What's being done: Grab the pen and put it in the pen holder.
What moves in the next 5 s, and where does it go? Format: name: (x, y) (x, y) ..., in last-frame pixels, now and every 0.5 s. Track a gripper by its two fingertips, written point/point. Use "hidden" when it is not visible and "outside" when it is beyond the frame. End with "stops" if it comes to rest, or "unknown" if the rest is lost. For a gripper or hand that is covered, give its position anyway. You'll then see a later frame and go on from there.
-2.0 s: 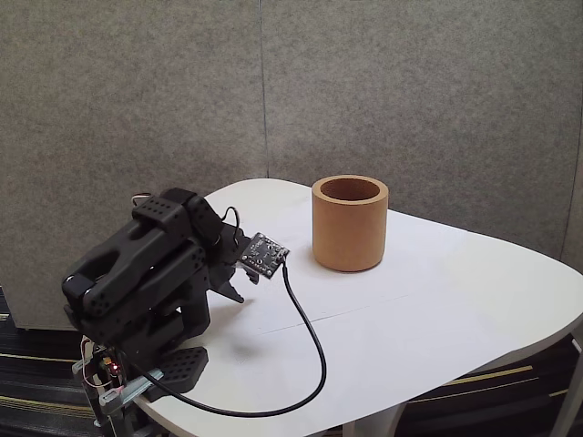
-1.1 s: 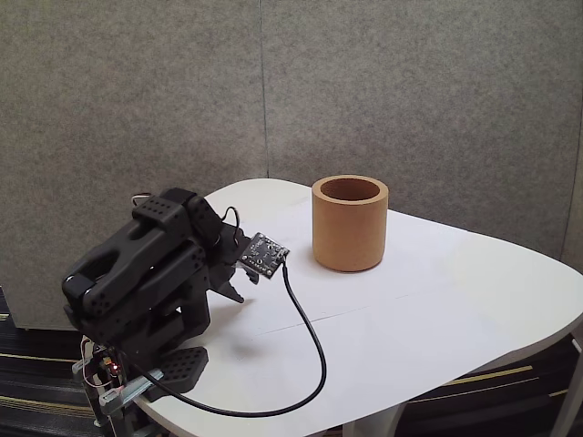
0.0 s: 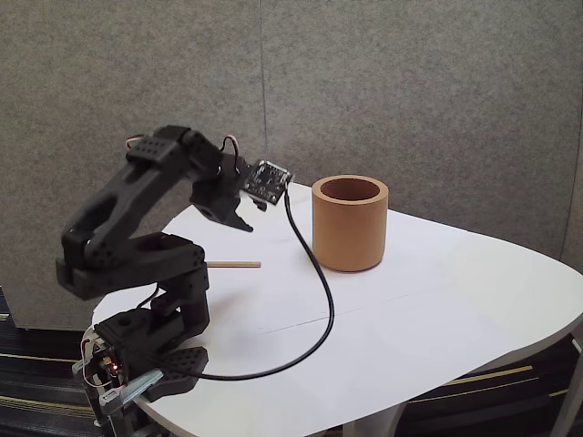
gripper: (255, 240)/(258, 228) (201, 220)/(200, 210) (198, 264)/(198, 257) (204, 258)/(203, 251) (203, 269)/(203, 264) (202, 276)/(202, 272) (213, 257)/(212, 248) (207, 281)/(207, 269) (207, 280)/(206, 268) (208, 280)/(208, 280) (209, 278)/(209, 278)

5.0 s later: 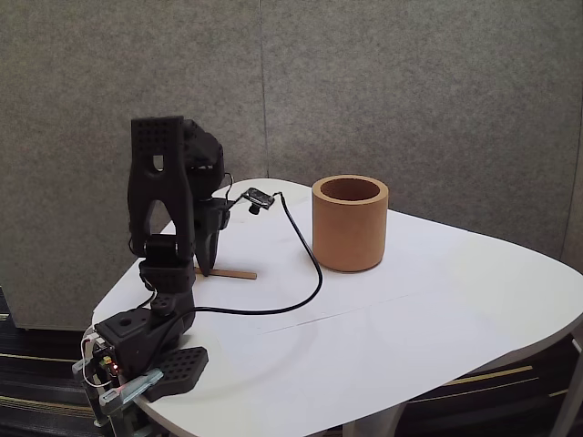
wooden pen: (206, 271) (266, 209) (326, 147) (372, 101) (362, 121) (353, 141) (346, 159) (348, 172) (351, 187) (362, 212) (360, 212)
gripper: (209, 278)/(209, 278) (220, 204)/(220, 204) (284, 121)/(284, 121) (379, 96)/(379, 96) (398, 109)/(398, 109) (349, 137)/(349, 137) (348, 155)/(348, 155) (351, 174)/(351, 174) (354, 180)/(353, 180) (355, 180)/(333, 171) (362, 143)/(339, 134)

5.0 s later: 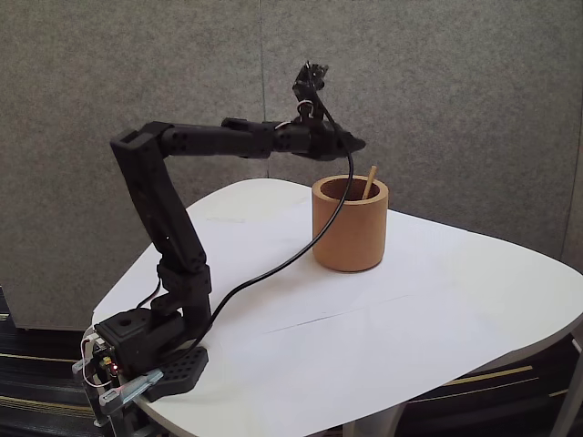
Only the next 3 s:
gripper: (362, 143)/(339, 134) (340, 88)/(314, 82) (283, 110)/(264, 90) (248, 220)/(247, 190) (237, 292)/(243, 264) (233, 309)/(241, 282) (233, 309)/(241, 282)

